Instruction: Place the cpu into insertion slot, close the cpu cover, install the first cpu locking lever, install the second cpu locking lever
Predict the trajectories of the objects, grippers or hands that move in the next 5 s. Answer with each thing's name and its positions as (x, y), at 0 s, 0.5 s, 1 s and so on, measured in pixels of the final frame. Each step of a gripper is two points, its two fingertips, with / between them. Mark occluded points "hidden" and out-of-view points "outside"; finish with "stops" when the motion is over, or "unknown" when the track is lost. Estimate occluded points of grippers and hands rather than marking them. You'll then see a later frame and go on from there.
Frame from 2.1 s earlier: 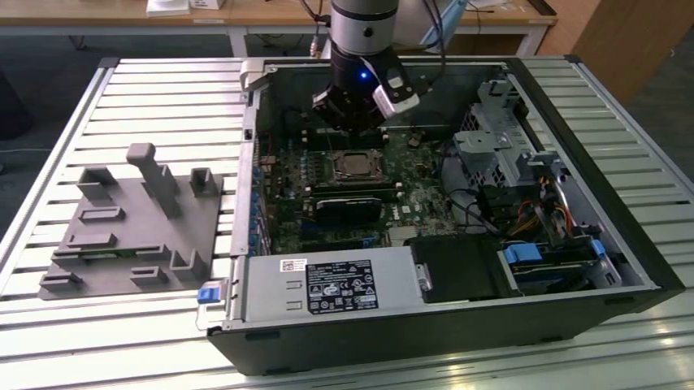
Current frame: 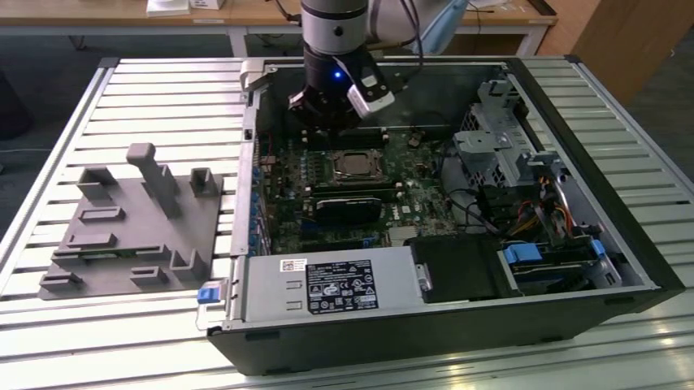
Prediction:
gripper: (332, 151)/(331, 151) (325, 151)/(325, 151) (324, 148)/(324, 148) (322, 145)/(322, 145) (318, 143)/(318, 143) (318, 139)/(317, 139) (318, 137)/(317, 137) (321, 136)/(321, 136) (321, 136)/(321, 136) (324, 136)/(324, 136) (330, 136)/(330, 136)

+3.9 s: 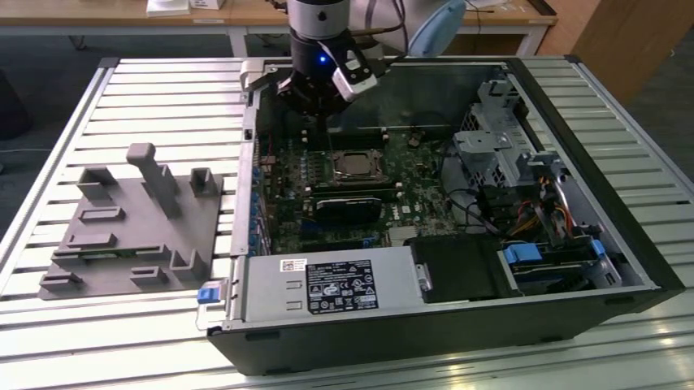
metal cpu locking lever: (330, 138) (334, 138) (338, 139) (342, 139) stops
gripper: (321, 136)/(321, 136) (323, 136)/(323, 136) (329, 136)/(328, 136) (336, 136)/(336, 136) (343, 135)/(342, 135) stops

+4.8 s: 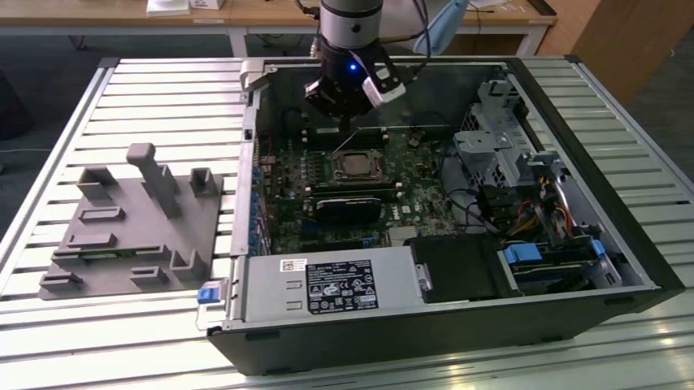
gripper: (343, 135)/(343, 135) (345, 136)/(345, 136) (349, 136)/(349, 136) (352, 137)/(352, 137) (354, 137)/(354, 137) (356, 139)/(356, 140) (358, 142)/(357, 142) (359, 144)/(359, 144) (360, 146)/(360, 146) stops

